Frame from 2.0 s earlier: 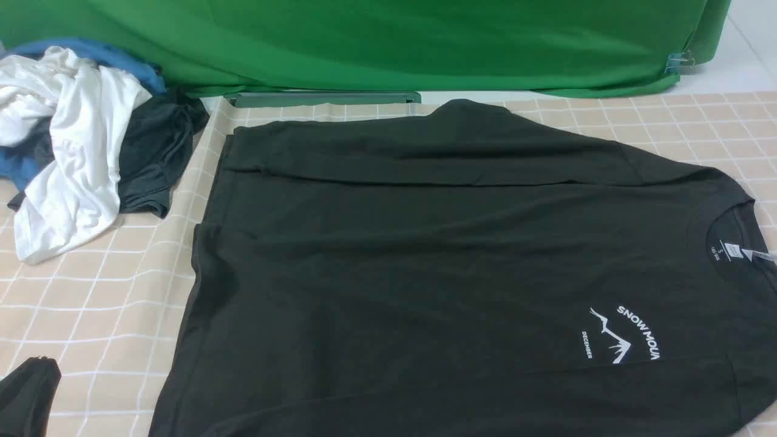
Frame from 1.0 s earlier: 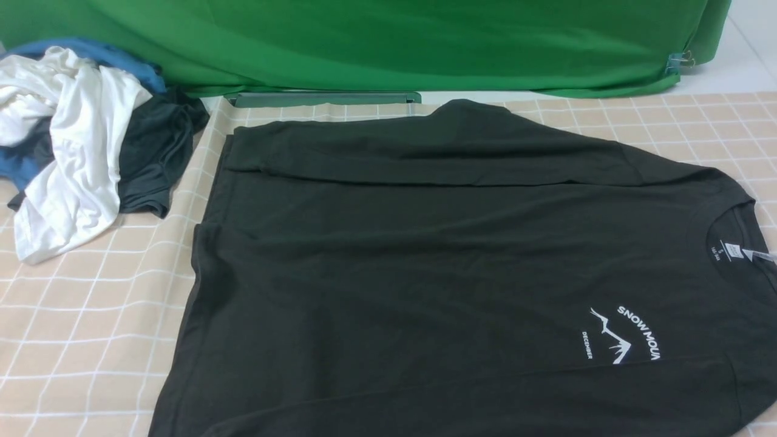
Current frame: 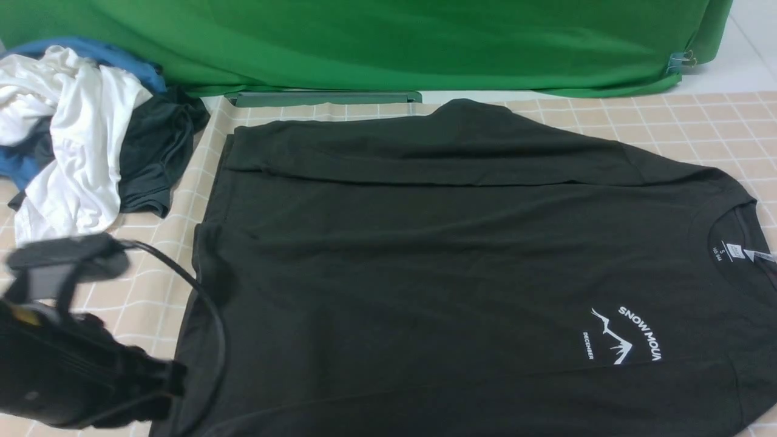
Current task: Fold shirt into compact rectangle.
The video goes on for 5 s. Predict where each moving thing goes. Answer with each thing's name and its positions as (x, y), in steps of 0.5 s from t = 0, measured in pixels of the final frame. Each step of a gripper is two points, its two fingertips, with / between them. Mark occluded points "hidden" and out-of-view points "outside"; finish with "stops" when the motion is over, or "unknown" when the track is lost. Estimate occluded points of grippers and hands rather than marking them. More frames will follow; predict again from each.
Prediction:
robot's left gripper: (164, 412)/(166, 412) (182, 428)/(193, 433) outside outside outside outside outside outside (208, 353)/(210, 354) (228, 216)/(230, 217) (220, 188)/(241, 197)
robot's right gripper: outside outside (750, 248)/(754, 247) (753, 239)/(758, 238) (754, 237)/(758, 236) (753, 237)/(758, 236) (753, 237)/(758, 236) (754, 234)/(759, 233) (755, 231)/(760, 230) (759, 221)/(764, 221) (759, 222)/(765, 220)

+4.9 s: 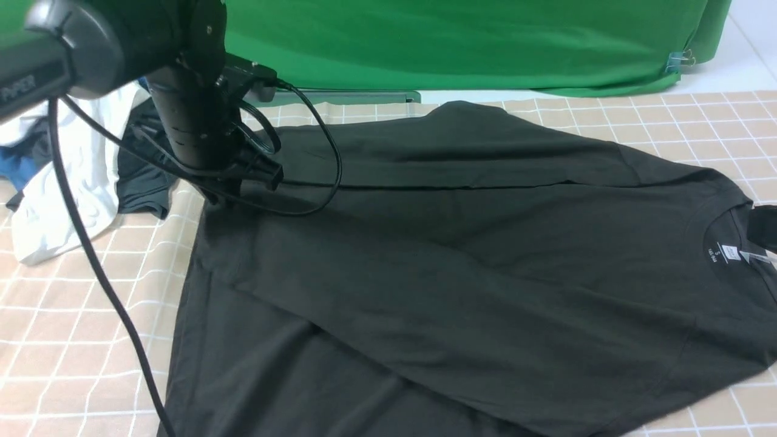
robot's left gripper: (226, 200)/(236, 205) (203, 137)/(240, 136) (233, 158)/(264, 154) (247, 163)/(252, 163) (246, 123)/(250, 122) (209, 173)/(214, 172) (197, 322)/(207, 321) outside outside outside outside
robot's right gripper: (759, 221)/(765, 220) (759, 221)/(765, 220) (759, 222)/(766, 220) (759, 222)/(767, 220) (759, 222)/(767, 220) (759, 222)/(767, 220) (761, 217)/(770, 215) (750, 225)/(759, 223) (729, 243)/(739, 241) (730, 240)/(739, 238) (740, 303)/(748, 301)

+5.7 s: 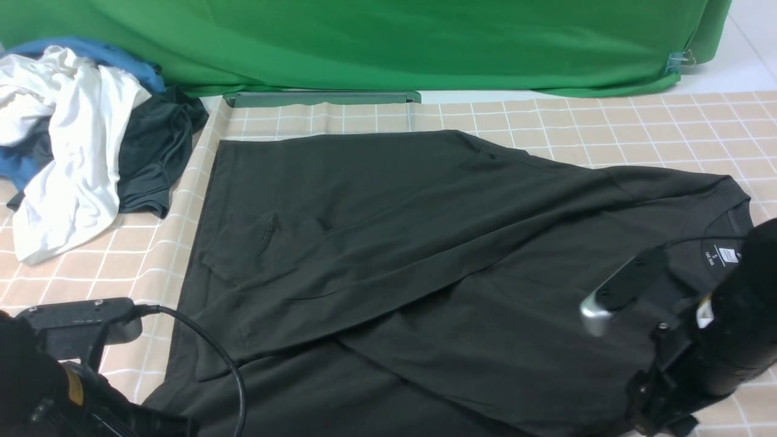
black long-sleeve shirt: (449, 293) (455, 274) (456, 251) (444, 209) (444, 193) (447, 194) (445, 193) (442, 190) stops
robot's left gripper: outside outside (160, 269)/(165, 268) (187, 151)/(191, 150) (212, 126)/(215, 125) (240, 129)/(253, 127) (280, 148)/(282, 148) (266, 171)/(268, 171) (199, 207)/(201, 207) (183, 211)/(219, 209) (206, 264)/(229, 263)
robot's right gripper: (630, 422)/(664, 387) (640, 410)/(647, 402) (654, 299)/(658, 296) (607, 156)/(611, 154) (551, 125)/(559, 120) (507, 125)/(510, 125) (448, 155)/(450, 155) (500, 83)/(503, 82) (635, 58)/(638, 57) (685, 123)/(688, 123) (722, 148)/(755, 146)

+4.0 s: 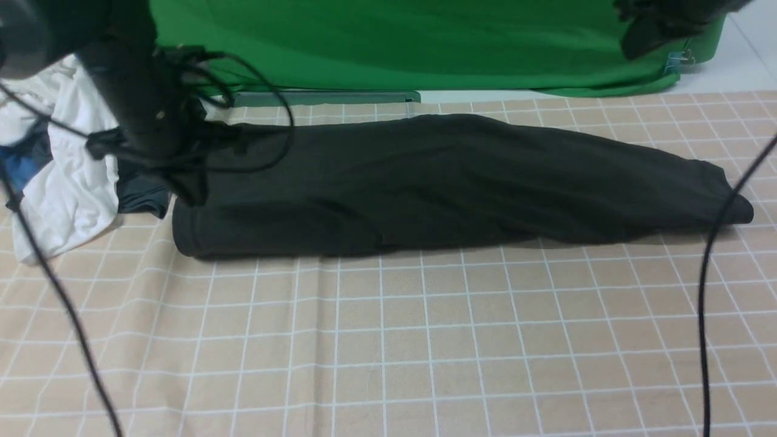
black long-sleeve shirt: (439, 187) (439, 188) (438, 190) (441, 197) (458, 227) (469, 247) (471, 250) (471, 250) (467, 246) (417, 235) (364, 235)
robot's left gripper: (199, 207)/(201, 207) (183, 211)/(219, 209) (206, 264)/(229, 263) (213, 264)/(215, 264) (184, 234)/(187, 234) (125, 322)/(127, 322) (162, 278)/(164, 278) (165, 278)/(166, 278) (164, 278)/(166, 278) (143, 250)/(145, 250) (159, 245)/(161, 245)
robot's right gripper: (635, 58)/(638, 57) (685, 123)/(688, 123) (722, 148)/(755, 146) (700, 218)/(744, 221) (764, 214)/(771, 213) outside outside (768, 300)/outside outside (476, 100)/(485, 101) (269, 161)/(278, 162)

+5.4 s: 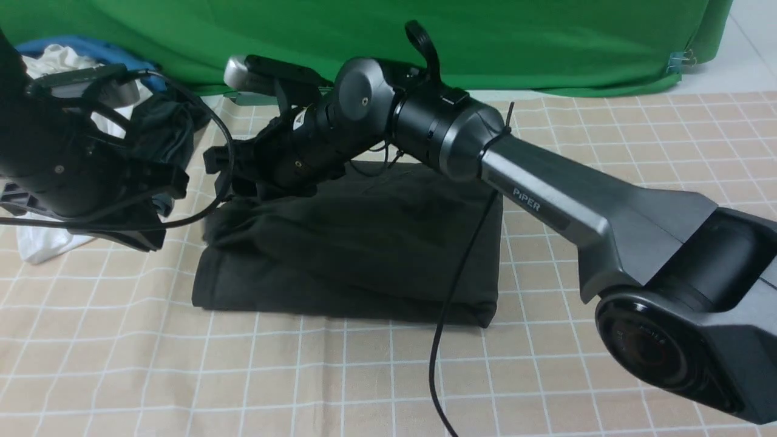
robot's left gripper: (159, 244)/(161, 244) (225, 202)/(227, 202) (236, 304)/(237, 303) (239, 182)/(241, 181) (243, 294)/(245, 294) (268, 158)/(270, 157) (278, 205)/(308, 212) (291, 219)/(295, 220) (289, 179)/(290, 179) (308, 201)/(326, 210) (321, 217)/(324, 219)
robot's right gripper: (216, 183)/(257, 186) (366, 92)/(369, 92) (420, 147)/(423, 146) (446, 119)/(449, 118) (447, 121)/(449, 120) (447, 122)/(450, 121) (447, 122)/(450, 121) (447, 122)/(450, 121) (447, 122)/(450, 121) (445, 126)/(449, 124) (444, 130)/(448, 128)

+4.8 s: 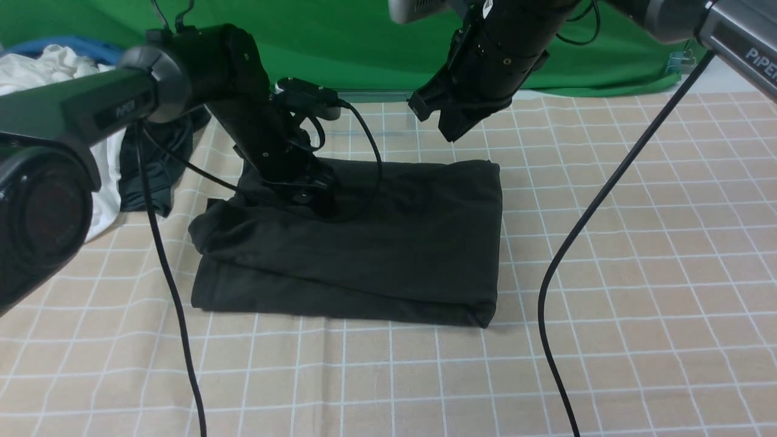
robot's left gripper: (310, 210)/(332, 221) (319, 190)/(320, 190) (305, 168)/(306, 169) (270, 166)/(274, 167) (235, 272)/(237, 272) (227, 249)/(229, 249) (205, 218)/(206, 218) (172, 250)/(174, 250) (90, 258)/(93, 259) (24, 253)/(27, 253) (16, 241)/(19, 242)
robot's right gripper: (444, 130)/(448, 128) (444, 129)/(448, 127) (443, 128)/(448, 126) (461, 122)/(464, 121) (483, 220)/(485, 219) (444, 253)/(446, 252) (478, 278)/(480, 276) (602, 101)/(606, 100) outside outside outside

